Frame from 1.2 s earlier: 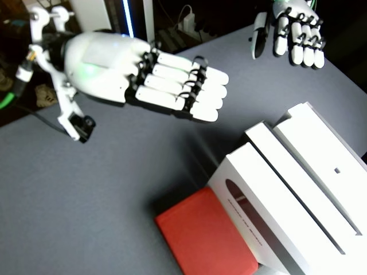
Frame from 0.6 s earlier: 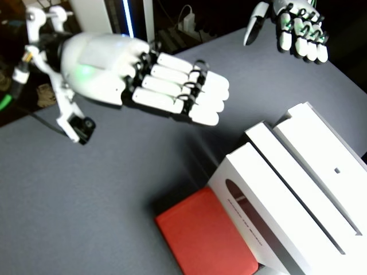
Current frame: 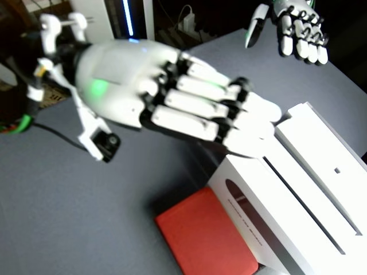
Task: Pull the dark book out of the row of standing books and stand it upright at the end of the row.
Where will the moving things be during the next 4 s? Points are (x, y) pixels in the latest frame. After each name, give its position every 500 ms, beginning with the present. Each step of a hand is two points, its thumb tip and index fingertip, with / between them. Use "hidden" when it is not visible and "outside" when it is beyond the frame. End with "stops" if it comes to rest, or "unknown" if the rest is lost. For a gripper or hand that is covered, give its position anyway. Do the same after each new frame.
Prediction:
dark hardcover book: (276, 196) (276, 196) (272, 187) (256, 159) (234, 154) (224, 159) stops
left white robot hand: (214, 74)/(279, 113) (228, 91)/(289, 141) (222, 87)/(280, 127) (197, 62)/(251, 88) (171, 53)/(214, 85) (157, 44)/(195, 80) (152, 37)/(189, 61) (123, 25)/(163, 30) (96, 13)/(139, 5)
right white robot hand: (248, 47)/(287, 55) (248, 49)/(288, 57) (248, 50)/(286, 58) (250, 50)/(289, 57) (252, 50)/(292, 57) (252, 48)/(293, 57) (255, 47)/(298, 52) (268, 37)/(327, 34) (279, 28)/(352, 19)

